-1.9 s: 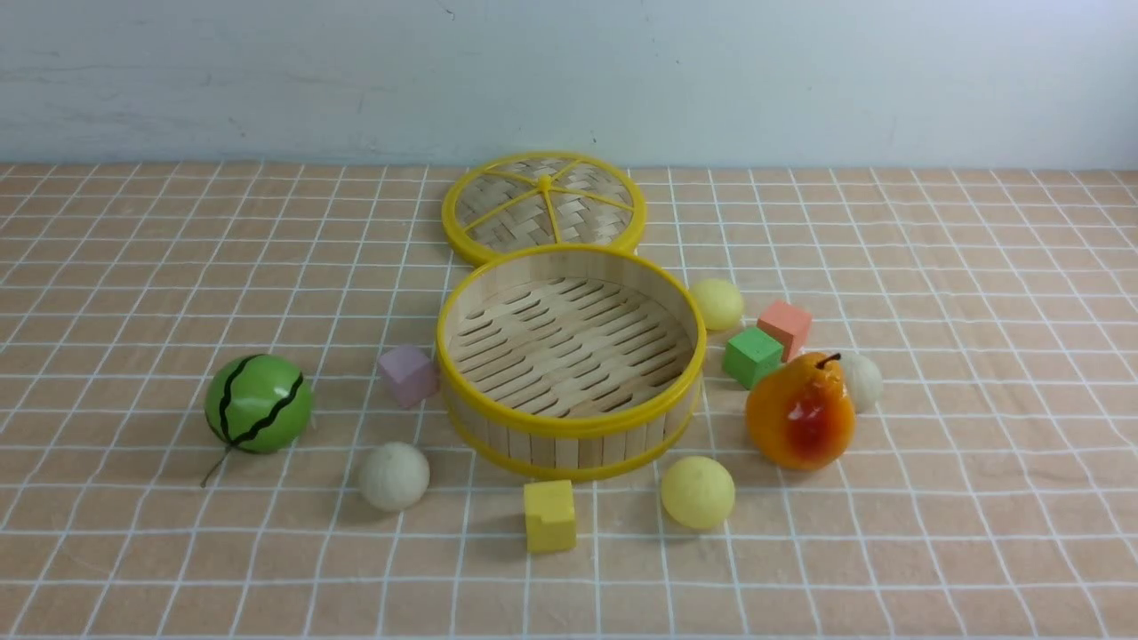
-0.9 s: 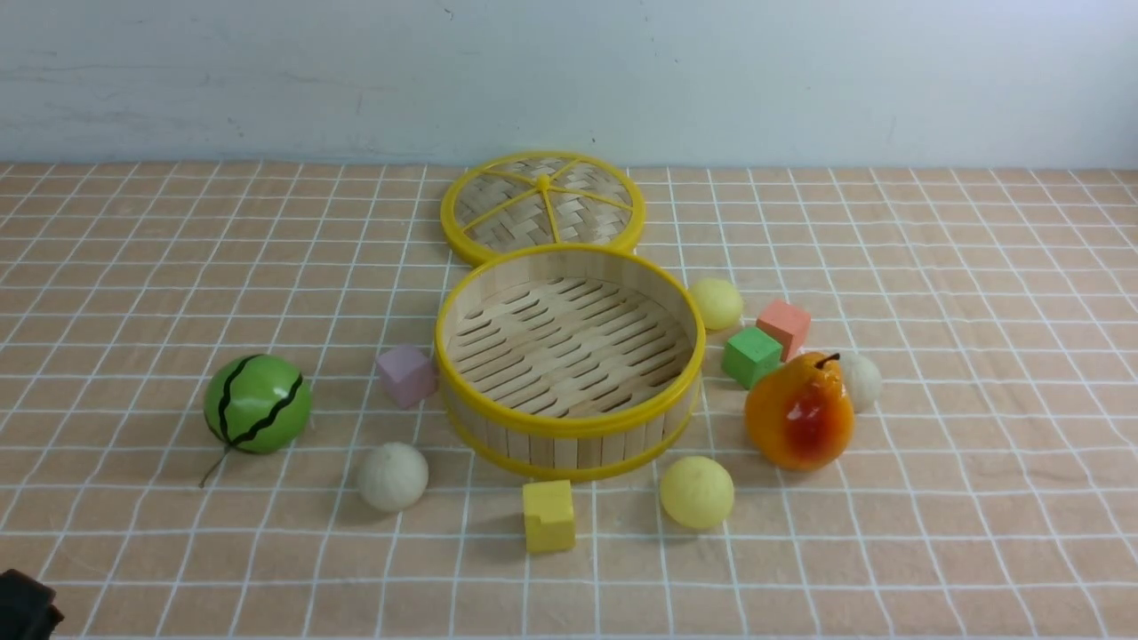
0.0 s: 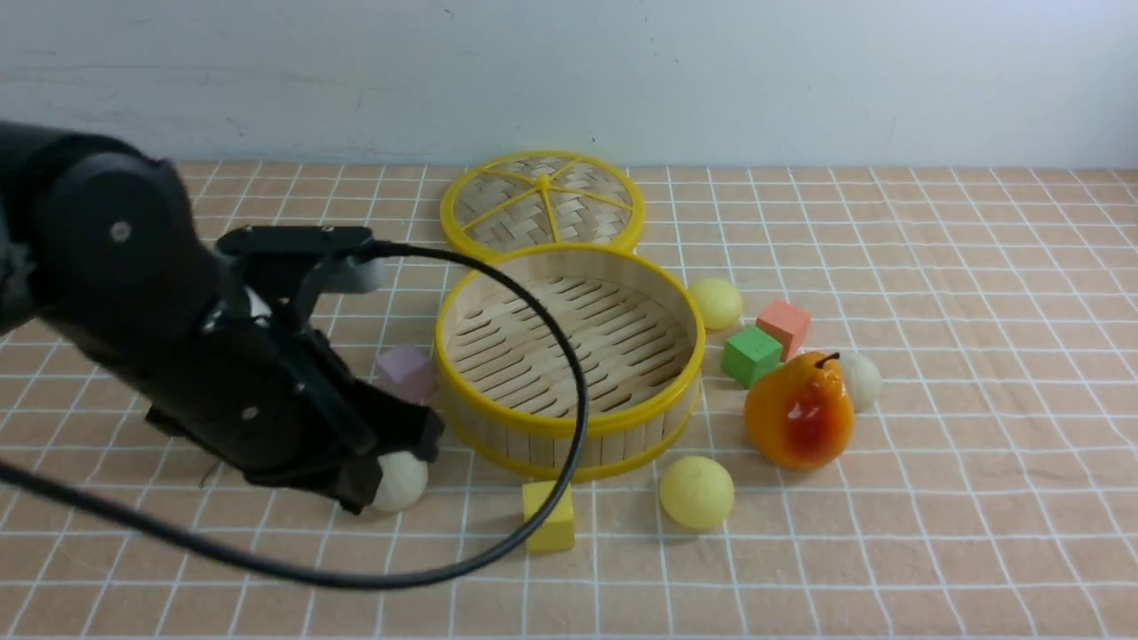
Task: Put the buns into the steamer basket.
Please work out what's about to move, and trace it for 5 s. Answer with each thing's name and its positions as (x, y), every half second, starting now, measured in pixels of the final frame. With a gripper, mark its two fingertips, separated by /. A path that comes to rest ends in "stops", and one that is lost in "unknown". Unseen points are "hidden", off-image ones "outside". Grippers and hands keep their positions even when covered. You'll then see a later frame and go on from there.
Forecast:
white bun: (393, 476) (393, 476) (393, 476) (393, 476) (431, 425) (511, 327) (525, 352) stops
robot's left gripper: (384, 440)/(384, 440) (404, 423)/(405, 423) (398, 400)/(432, 407) (405, 427)/(438, 435) (418, 423)/(419, 423) (538, 272)/(539, 272) (502, 289)/(562, 301) (385, 192)/(385, 192) (165, 439)/(165, 439) (179, 531)/(179, 531) (183, 542)/(184, 542)
robot's right gripper: outside outside outside outside outside outside outside outside outside outside (1091, 528)/(1111, 528)

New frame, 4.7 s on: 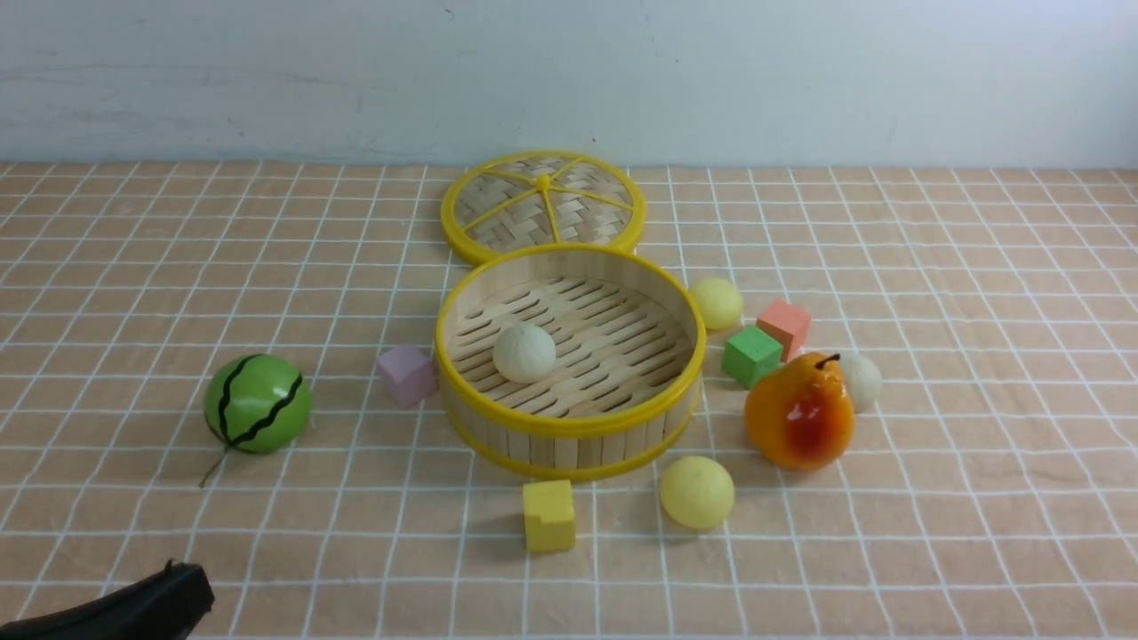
yellow bun: (697, 492) (697, 492) (697, 492) (697, 492) (697, 493) (697, 495) (697, 497) (702, 458) (637, 378) (616, 365) (615, 366)
robot's right gripper: outside (961, 523)/(967, 523) (707, 488)/(727, 479) (674, 459)/(712, 443) (679, 469)/(711, 456) (677, 466)/(709, 455) (676, 486)/(704, 476) (699, 455)/(701, 454) (632, 333)/(635, 332) (599, 348)/(632, 334) (843, 298)/(893, 281)

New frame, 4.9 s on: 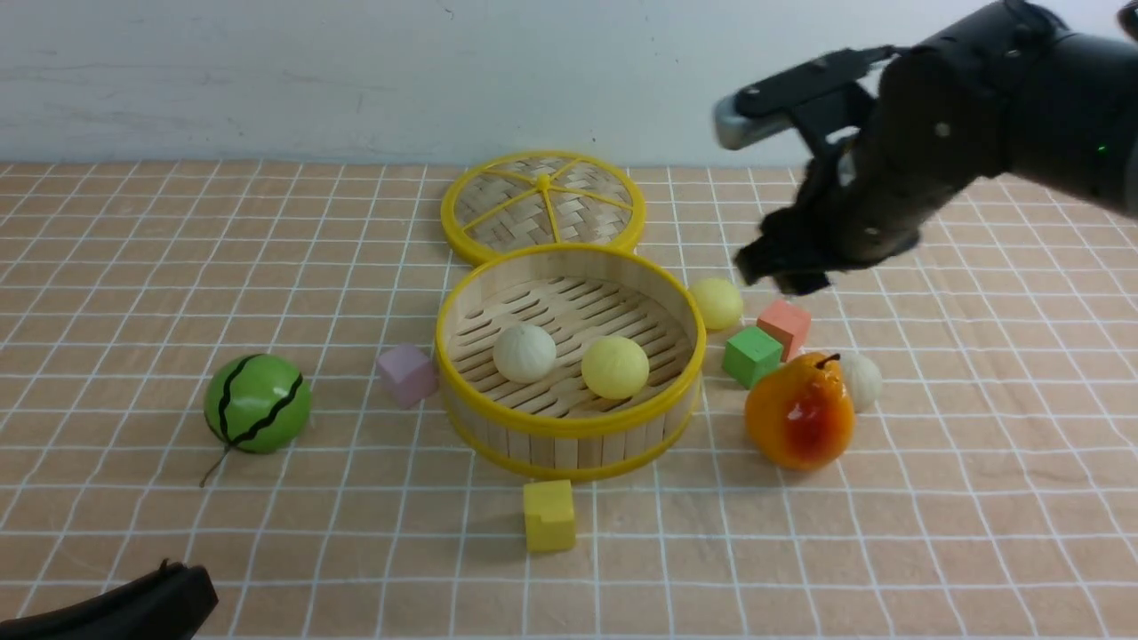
white bun: (852, 380) (852, 380) (852, 380) (850, 382) (808, 273) (669, 285) (632, 318) stops
yellow bun: (715, 304) (715, 304) (715, 304) (715, 304) (715, 304) (715, 304) (715, 304) (715, 304) (715, 304) (715, 304) (726, 254)
robot's right gripper: (778, 282)/(830, 259) (860, 347)/(901, 344) (832, 355)/(871, 354) (845, 366)/(857, 365) (862, 241)/(865, 240) (643, 266)/(646, 266) (625, 306)/(648, 299) (700, 214)/(737, 213) (713, 271)/(742, 269) (709, 285)/(734, 282) (721, 278)/(722, 278)

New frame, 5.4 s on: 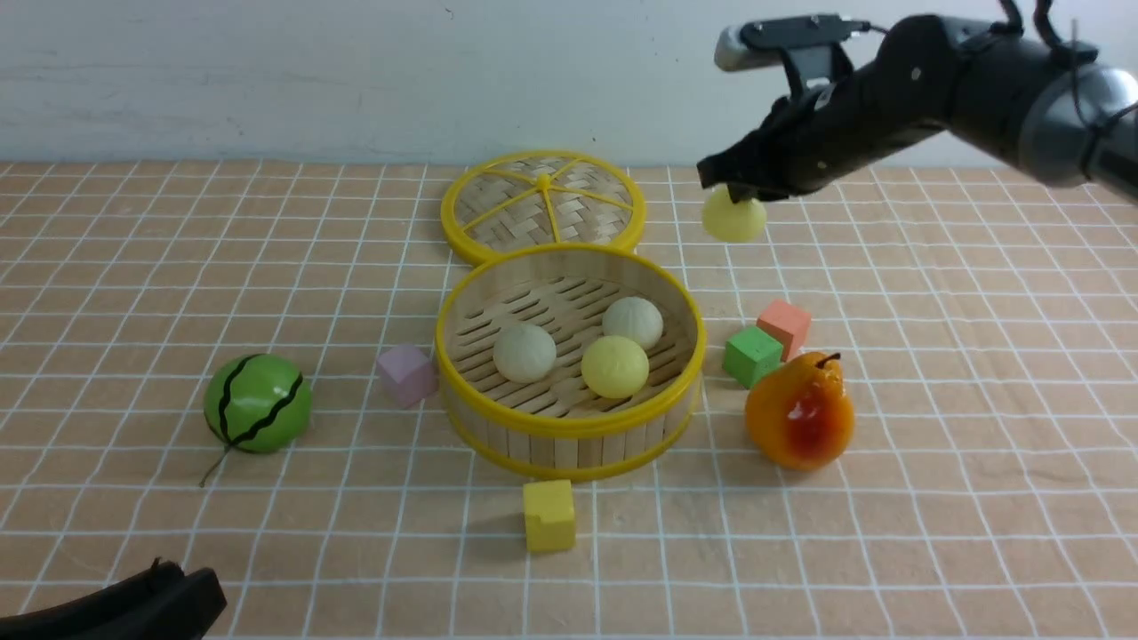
yellow bun: (734, 213) (597, 254) (564, 303) stops
robot's left gripper: (168, 539)/(200, 547) (167, 539)/(201, 548) (167, 539)/(201, 548) (166, 539)/(202, 548) (166, 539)/(202, 548) (166, 539)/(202, 548) (166, 539)/(202, 548) (166, 539)/(202, 548) (166, 539)/(202, 548) (55, 547)/(89, 549) outside
robot's right gripper: (733, 185)/(734, 185) (565, 226)/(567, 225) (554, 289)/(569, 283) (670, 185)/(679, 182) (879, 336)/(880, 336) (1026, 405)/(1027, 404) outside outside stops

